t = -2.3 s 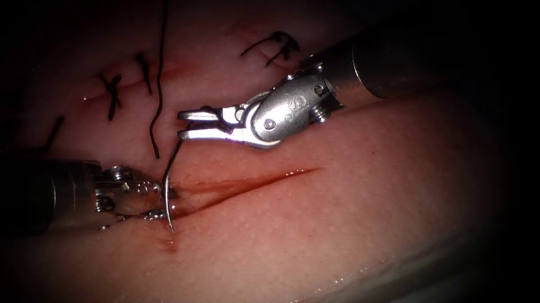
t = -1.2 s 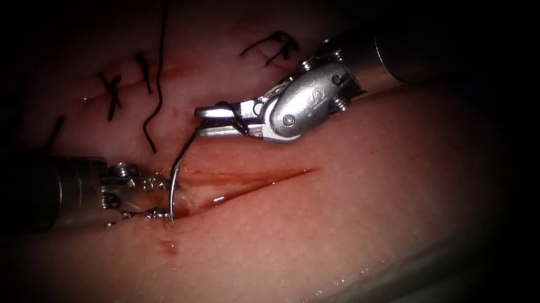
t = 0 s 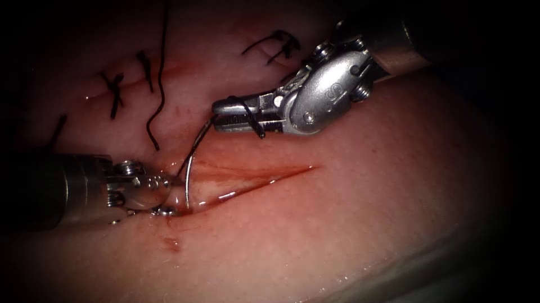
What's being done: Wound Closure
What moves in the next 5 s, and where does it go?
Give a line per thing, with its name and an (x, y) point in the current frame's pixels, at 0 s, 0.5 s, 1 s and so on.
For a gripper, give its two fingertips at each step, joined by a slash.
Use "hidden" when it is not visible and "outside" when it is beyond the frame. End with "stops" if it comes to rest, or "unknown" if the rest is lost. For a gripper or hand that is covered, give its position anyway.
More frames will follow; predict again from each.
curved suture needle: (192, 157) (173, 167) (173, 168) (174, 165) (170, 162) (175, 156) (186, 157) (184, 158) (182, 159) (174, 163) (173, 165)
black suture thread: (177, 122) (172, 126) (187, 139) (187, 139) (187, 133) (187, 128) (199, 133) (197, 135) (194, 137) (187, 141) (186, 147)
left gripper: (181, 181)/(180, 215) (180, 182)/(177, 217) (175, 183)/(172, 219) (171, 177)/(170, 215) (160, 166)/(160, 211) (160, 153)/(160, 205) (167, 148)/(174, 218) (154, 185)/(161, 250) (145, 215)/(151, 278) (145, 224)/(151, 287) (147, 228)/(154, 290)
right gripper: (213, 107)/(214, 124) (196, 120)/(197, 136) (208, 145)/(211, 159) (215, 145)/(217, 159) (222, 147)/(224, 161) (231, 141)/(233, 157) (234, 141)/(235, 156) (225, 147)/(228, 161) (215, 149)/(219, 163) (190, 151)/(198, 165) (187, 160)/(195, 170)

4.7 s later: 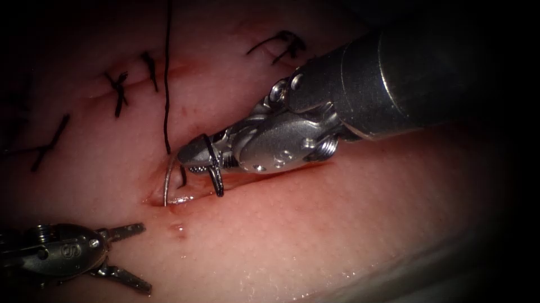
curved suture needle: (170, 167) (175, 164) (161, 172) (159, 173) (162, 172) (163, 170) (162, 166) (158, 165) (164, 163) (171, 162) (172, 170)
black suture thread: (184, 143) (187, 150) (174, 139) (168, 123) (169, 123) (171, 124) (173, 124) (173, 123) (174, 121) (176, 121) (178, 130)
left gripper: (144, 227)/(151, 290) (149, 228)/(156, 290) (145, 231)/(153, 293) (137, 234)/(144, 295) (139, 236)/(144, 289) (152, 236)/(155, 271) (157, 239)/(160, 266) (156, 242)/(159, 270) (156, 245)/(159, 273) (156, 246)/(159, 274) (160, 248)/(162, 276)
right gripper: (179, 156)/(188, 168) (193, 162)/(200, 171) (153, 157)/(161, 170) (132, 139)/(137, 157) (130, 135)/(133, 155) (129, 130)/(131, 152) (128, 123)/(127, 143) (126, 121)/(122, 137) (132, 130)/(129, 139) (140, 137)/(138, 142) (141, 149)/(140, 154)

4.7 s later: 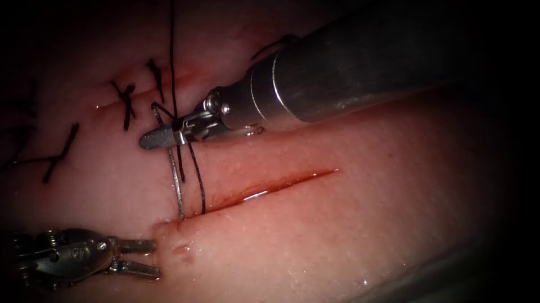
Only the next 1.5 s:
curved suture needle: (172, 162) (172, 175) (173, 188) (172, 189)
black suture thread: (176, 122) (178, 135) (180, 147) (179, 148)
left gripper: (157, 246)/(159, 274) (162, 249)/(163, 278) (166, 252)/(167, 283) (166, 281)/(166, 297)
right gripper: (141, 139)/(140, 144) (141, 155)/(140, 160) (141, 172)/(139, 177) (140, 173)/(139, 178)

